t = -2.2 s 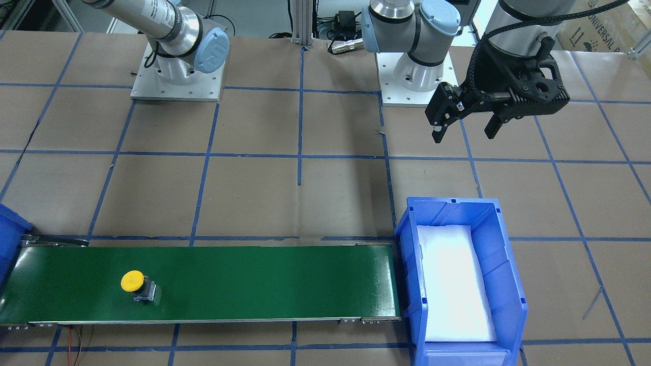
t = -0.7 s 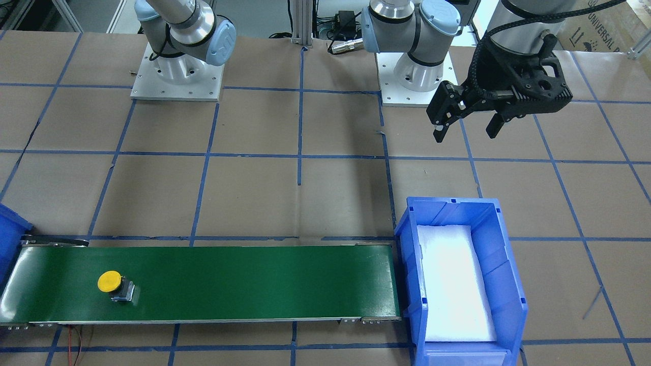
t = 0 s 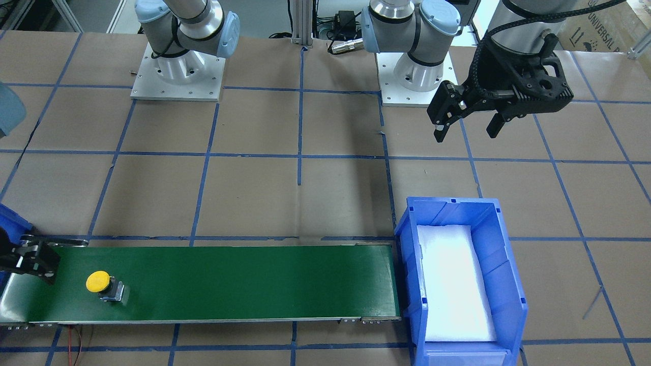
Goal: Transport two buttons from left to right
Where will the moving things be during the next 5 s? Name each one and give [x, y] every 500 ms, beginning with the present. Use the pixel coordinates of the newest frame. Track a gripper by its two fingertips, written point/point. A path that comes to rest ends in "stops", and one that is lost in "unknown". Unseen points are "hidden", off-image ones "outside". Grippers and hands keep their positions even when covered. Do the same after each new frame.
yellow push button: [105, 286] [97, 287] [90, 288] [80, 290] [61, 293] [43, 297] hidden hidden hidden hidden hidden
robot's right gripper: [48, 283]/outside [82, 290]/[32, 294] [93, 292]/[47, 297] [95, 292]/[53, 296] [83, 288]/[57, 290] [47, 297]/[24, 298] outside outside outside outside outside

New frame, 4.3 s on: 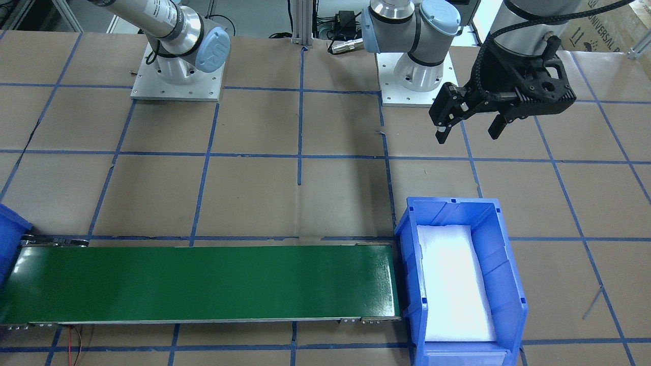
robot's left gripper: [489, 137]/[441, 141] [491, 136]/[443, 141] [480, 126]/[434, 131] [488, 127]/[442, 132] [507, 133]/[458, 140] [503, 134]/[454, 141] [486, 134]/[436, 138] stops
robot's right gripper: outside outside outside outside outside outside [14, 126]/outside [130, 131]/[74, 123] [181, 139]/[128, 130] [176, 147]/[122, 138] [177, 149]/[123, 139]

